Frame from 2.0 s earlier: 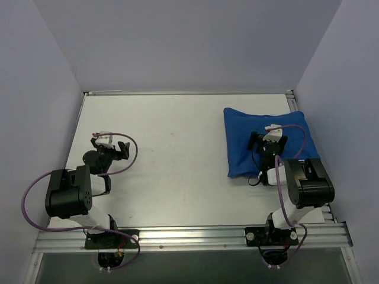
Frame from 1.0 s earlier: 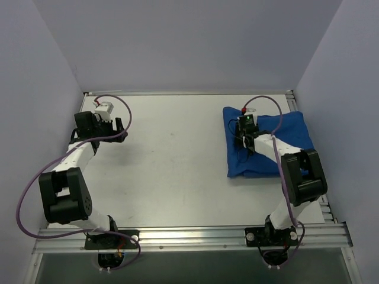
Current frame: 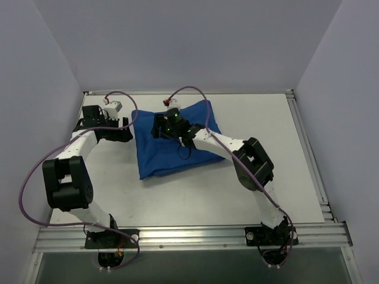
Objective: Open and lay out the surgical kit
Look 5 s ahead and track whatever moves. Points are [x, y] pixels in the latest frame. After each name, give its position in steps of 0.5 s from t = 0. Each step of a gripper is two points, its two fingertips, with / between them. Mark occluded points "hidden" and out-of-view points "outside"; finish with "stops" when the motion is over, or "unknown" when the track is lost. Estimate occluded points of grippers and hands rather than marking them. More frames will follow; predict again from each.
blue surgical wrap: [178, 141] [181, 138] [184, 136] [184, 136] [184, 136] [184, 136] [183, 136] [172, 134] [157, 135] [152, 135] [152, 135]
left gripper: [117, 119]/[127, 118] [136, 114]/[141, 114] [144, 105]/[150, 106] [183, 134]/[191, 133] [222, 162]/[227, 160] [220, 152]/[222, 151] [182, 124]/[184, 125] [95, 127]/[97, 128] [77, 142]/[78, 144] [71, 147]/[72, 149] [71, 147]/[72, 149]
right gripper: [156, 115]/[164, 115] [209, 101]/[216, 102] [226, 105]/[233, 106] [243, 113]/[251, 115] [254, 124]/[262, 126] [252, 125]/[261, 127] [242, 124]/[251, 126] [191, 125]/[199, 123] [148, 155]/[152, 150] [134, 162]/[137, 158] [141, 153]/[143, 151]

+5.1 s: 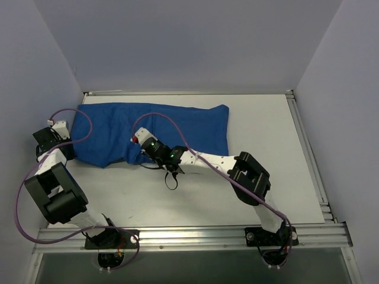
blue surgical wrap: [152, 135] [162, 130] [186, 137] [190, 139] [190, 139] [191, 142] [191, 144] [191, 144] [189, 140] [188, 135] [188, 134]
left gripper: [71, 147]/[72, 149] [72, 147]/[73, 149] [72, 147]/[73, 149] [70, 148]/[72, 150] [62, 142]/[64, 144] [61, 145]/[64, 147] [80, 130]/[87, 129] [130, 117]/[138, 116] [149, 112]/[155, 111] [145, 100]/[152, 99] [126, 90]/[134, 89]
right gripper: [143, 151]/[144, 150] [248, 122]/[250, 120] [292, 157]/[294, 156] [307, 164]/[309, 163] [317, 161]/[319, 160] [321, 160]/[328, 160] [289, 129]/[298, 126] [244, 114]/[251, 114] [230, 108]/[235, 109] [229, 98]/[234, 99] [232, 90]/[238, 92]

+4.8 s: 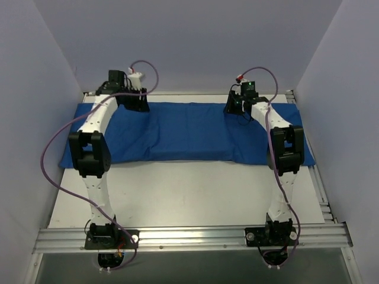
left gripper: [138, 89]/[146, 89] [108, 90]/[115, 89] [84, 89]/[90, 88] [80, 89]/[86, 88] [79, 95]/[84, 93] [79, 96]/[84, 94] [79, 96]/[84, 95] [79, 96]/[84, 95] [78, 95]/[83, 93] [76, 93]/[83, 91] [74, 95]/[80, 93]
right gripper: [230, 92]/[236, 93] [235, 89]/[241, 90] [237, 88]/[245, 91] [246, 89]/[253, 91] [281, 86]/[287, 89] [285, 85]/[291, 89] [289, 91]/[294, 95] [290, 94]/[295, 97] [287, 96]/[291, 99] [284, 99]/[287, 100] [282, 101]/[284, 101]

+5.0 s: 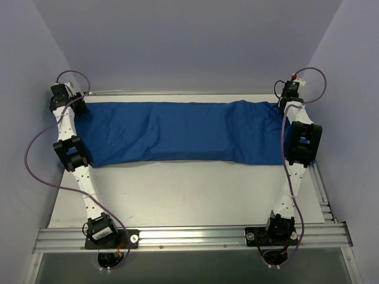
left gripper: [74, 95]/[80, 92] [77, 99]/[79, 99] [75, 95]/[77, 94] [74, 92]/[79, 90] [73, 95]/[80, 92] [74, 101]/[77, 100] [73, 99]/[76, 98] [74, 98]/[77, 96] [75, 99]/[78, 98] [76, 99]/[79, 98] [79, 94]/[84, 92]
right gripper: [282, 101]/[284, 101] [283, 99]/[285, 100] [286, 95]/[288, 95] [284, 95]/[285, 96] [279, 97]/[281, 98] [277, 98]/[279, 99] [277, 98]/[279, 99] [277, 98]/[279, 99] [277, 98]/[279, 99] [278, 98]/[279, 99] [272, 115]/[274, 116]

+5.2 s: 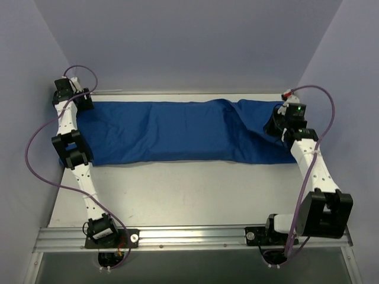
blue surgical wrap: [188, 133] [190, 135] [193, 138] [193, 138] [193, 138] [191, 139] [190, 143] stops
left gripper: [81, 91]/[88, 88] [114, 72]/[123, 71] [171, 89]/[179, 89] [181, 98]/[188, 99] [180, 104]/[183, 104] [168, 122]/[170, 123] [154, 150]/[157, 152] [122, 136]/[133, 139] [81, 110]/[89, 108] [74, 101]/[81, 98] [73, 98]/[80, 95]
right gripper: [268, 125]/[270, 127] [262, 168]/[264, 169] [265, 186]/[267, 187] [266, 187]/[268, 188] [268, 183]/[270, 184] [273, 170]/[275, 171] [274, 153]/[275, 155] [274, 151]/[276, 152] stops

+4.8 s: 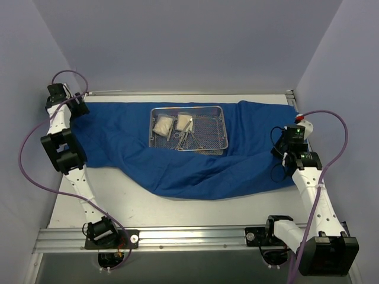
blue surgical wrap: [190, 146] [190, 145] [189, 145] [189, 145] [189, 144] [186, 147] [184, 157] [185, 167] [186, 171] stops
left gripper: [72, 96]/[79, 93] [74, 101]/[82, 98] [76, 104]/[81, 102] [78, 106]/[80, 106] [76, 107]/[78, 106] [59, 147]/[61, 148] [67, 179]/[69, 180] [68, 186]/[78, 191] [86, 139]/[97, 143] [93, 100]/[103, 101] [102, 102]/[110, 102]
right gripper: [274, 150]/[275, 151] [275, 150]/[276, 151] [275, 150]/[277, 151] [275, 150]/[277, 151] [279, 149]/[281, 150] [303, 154]/[305, 155] [310, 166]/[312, 167] [337, 155]/[353, 187] [290, 131]/[304, 124] [271, 95]/[280, 94] [266, 93]/[275, 96]

